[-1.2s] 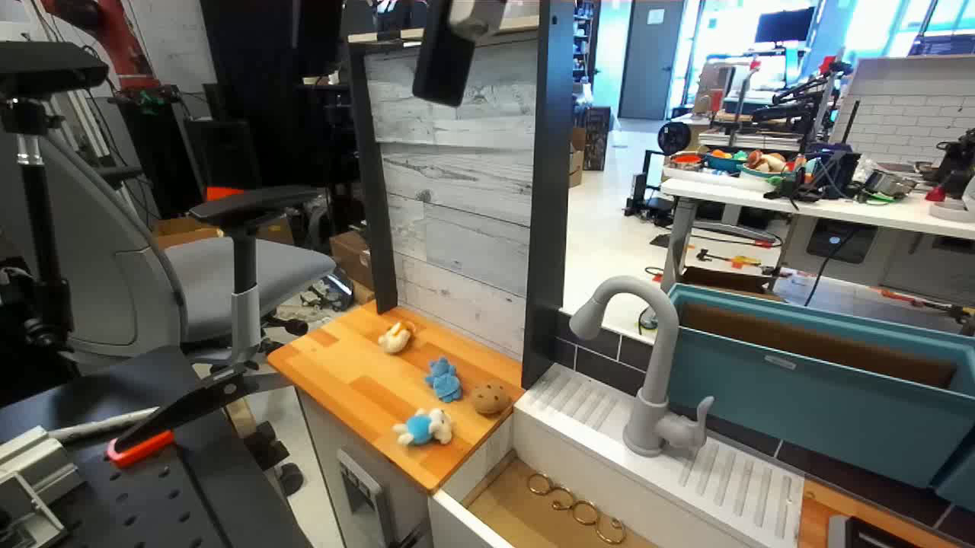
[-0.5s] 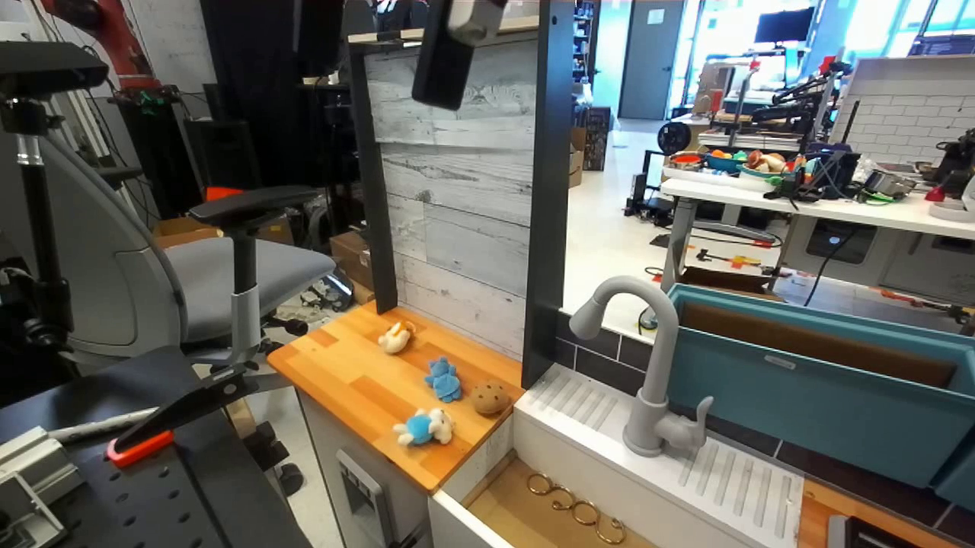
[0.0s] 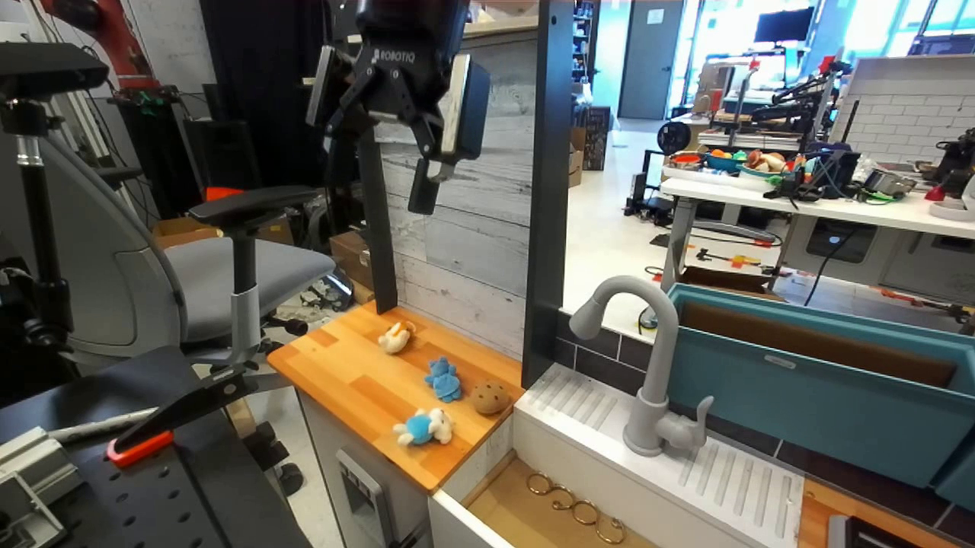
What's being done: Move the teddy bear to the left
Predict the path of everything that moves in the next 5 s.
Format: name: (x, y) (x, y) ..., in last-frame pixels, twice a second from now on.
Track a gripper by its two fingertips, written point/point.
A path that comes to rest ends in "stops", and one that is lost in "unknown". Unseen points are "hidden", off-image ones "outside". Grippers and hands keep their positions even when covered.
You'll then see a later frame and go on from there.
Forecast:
blue teddy bear: (443, 379) (443, 379) (443, 379) (443, 379) (442, 379) (436, 380) (402, 376) (365, 371) (329, 365) stops
gripper: (420, 211)/(341, 188) (448, 290)/(386, 283) (454, 320)/(398, 318) (453, 343)/(402, 340) (459, 364)/(408, 361) (453, 376)/(419, 373) (441, 378)/(431, 377) (388, 349)/(381, 348) (340, 362)/(331, 361) (347, 366)/(330, 362) (365, 362)/(320, 354)

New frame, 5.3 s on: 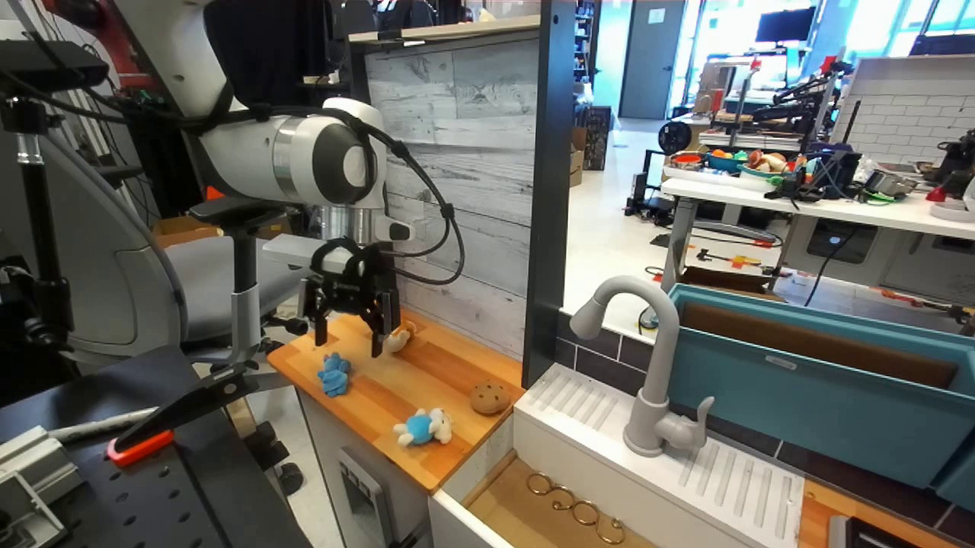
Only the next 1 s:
gripper: (375, 355)/(324, 345) (394, 340)/(341, 326) (395, 326)/(340, 309)

